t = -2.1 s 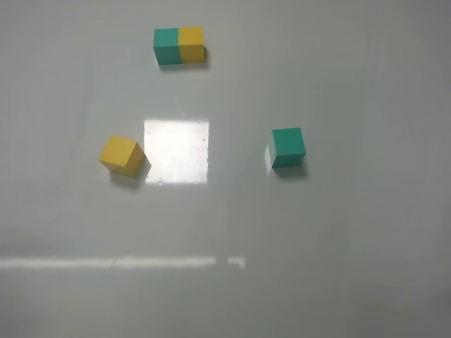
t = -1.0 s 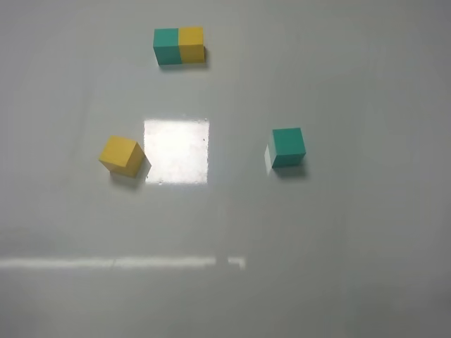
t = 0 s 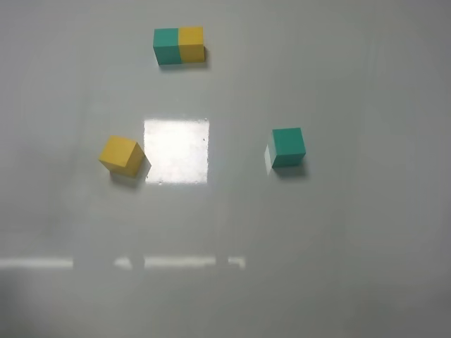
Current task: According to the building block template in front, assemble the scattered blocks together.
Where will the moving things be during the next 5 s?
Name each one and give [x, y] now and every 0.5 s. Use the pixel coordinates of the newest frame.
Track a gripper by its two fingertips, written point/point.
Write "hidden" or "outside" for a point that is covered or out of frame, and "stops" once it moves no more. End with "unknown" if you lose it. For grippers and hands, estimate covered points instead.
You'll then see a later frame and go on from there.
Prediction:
teal cube: [288, 147] [288, 147] [288, 147] [288, 147] [288, 147] [288, 147] [288, 147] [289, 146] [286, 142] [233, 119] [123, 94]
black robot gripper: outside [143, 162]/[140, 93] [243, 156]/[237, 98] [271, 152]/[266, 95] [293, 150]/[290, 95] [296, 156]/[292, 104] [299, 163]/[295, 114] [298, 158]/[294, 117] [295, 150]/[289, 121] [242, 128]/[237, 95] [135, 110]/[131, 69]

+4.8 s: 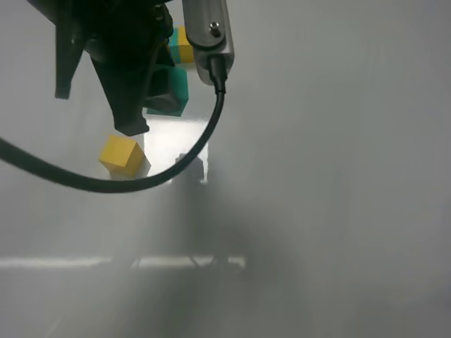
teal cube: [168, 92] [55, 97] [28, 130] [68, 136] [89, 145] [99, 153] [102, 159] [105, 163] [108, 167] stops
yellow cube: [122, 156] [122, 156] [122, 156] [122, 156] [126, 158] [131, 160] [134, 163] [136, 166] stops
black robot gripper: [179, 106]/[174, 66] [68, 116]/[68, 72] [30, 149]/[38, 108] [71, 153]/[83, 119] [91, 161]/[103, 128] [100, 170]/[112, 137] [104, 177]/[114, 139] [108, 183]/[116, 138] [111, 186]/[117, 134] [105, 183]/[112, 127] [113, 192]/[128, 140]

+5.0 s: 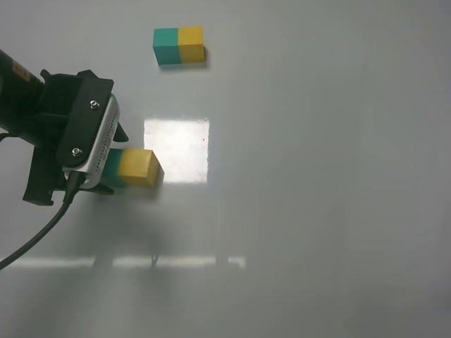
teal cube: [108, 167] [108, 167] [109, 168] [115, 170] [129, 153] [144, 134] [151, 127] stops
yellow cube: [138, 168] [138, 168] [139, 170] [144, 171] [158, 153] [173, 134] [179, 126] stops
black robot gripper: [113, 192]/[128, 140] [128, 190]/[143, 143] [132, 187]/[140, 151] [138, 187]/[144, 153] [153, 169]/[157, 136] [168, 150]/[170, 119] outside outside outside outside outside

